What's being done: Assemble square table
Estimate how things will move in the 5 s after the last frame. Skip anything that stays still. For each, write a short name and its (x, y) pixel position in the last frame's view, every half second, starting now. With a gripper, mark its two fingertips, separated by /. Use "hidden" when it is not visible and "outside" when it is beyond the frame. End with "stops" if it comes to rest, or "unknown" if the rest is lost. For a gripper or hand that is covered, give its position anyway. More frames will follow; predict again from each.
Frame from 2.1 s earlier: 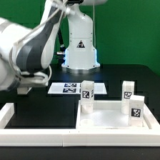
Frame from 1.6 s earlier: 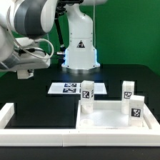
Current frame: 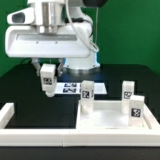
white table leg with tags: (49, 80) (61, 75) (60, 79) (64, 86) (74, 92) (84, 98) (85, 101) (85, 105) (86, 108) (87, 107) (87, 107)
gripper: (42, 77)/(53, 77) (55, 70)/(68, 70) (55, 70)/(68, 71) (66, 82)/(79, 82) (82, 92)/(95, 92) (79, 94)/(92, 94) (81, 98)/(93, 99) (81, 102)/(94, 103) (82, 104)/(94, 105) (74, 103)/(102, 105) (74, 103)/(102, 105)

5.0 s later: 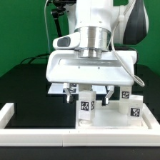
white table leg with tags: (87, 107) (87, 107) (87, 107) (88, 107) (89, 107) (90, 108) (90, 108) (90, 108) (90, 108) (91, 109) (92, 109)
white square tabletop with legs: (112, 115) (112, 115) (112, 115) (112, 115) (113, 114) (114, 114) (116, 116) stops
gripper: (74, 103)/(102, 105) (73, 99)/(101, 100) (74, 101)/(102, 101) (77, 103)/(95, 104) (81, 103)/(92, 104) (82, 103)/(87, 107) (82, 103)/(82, 108) (86, 101)/(99, 109) (78, 103)/(102, 108) (80, 105)/(104, 107) (85, 105)/(96, 107)

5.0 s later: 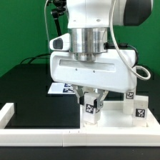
gripper: (85, 105)/(96, 107) (83, 105)/(86, 108) (83, 104)/(84, 109) (81, 103)/(96, 110) (80, 105)/(107, 108) (79, 106)/(106, 107) (85, 106)/(97, 108) (84, 105)/(88, 109) (86, 105)/(84, 110) (93, 103)/(103, 112) (84, 105)/(105, 111)

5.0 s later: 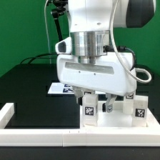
gripper: (84, 105)/(105, 111) (84, 108)/(107, 111) (88, 108)/(97, 111) (86, 106)/(89, 110) (89, 106)/(87, 111) (90, 105)/(100, 114) (85, 106)/(104, 113) (77, 108)/(99, 111) (82, 108)/(93, 111) (83, 106)/(87, 111) (87, 107)/(84, 112)

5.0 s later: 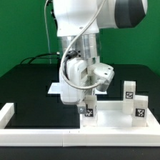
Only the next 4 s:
gripper: (87, 107)/(84, 112) (90, 105)/(93, 114) (85, 105)/(99, 114) (81, 108)/(106, 113) (87, 109)/(97, 113) (88, 109)/(94, 113) (91, 108)/(89, 113) (91, 108)/(86, 113) (94, 105)/(84, 116)

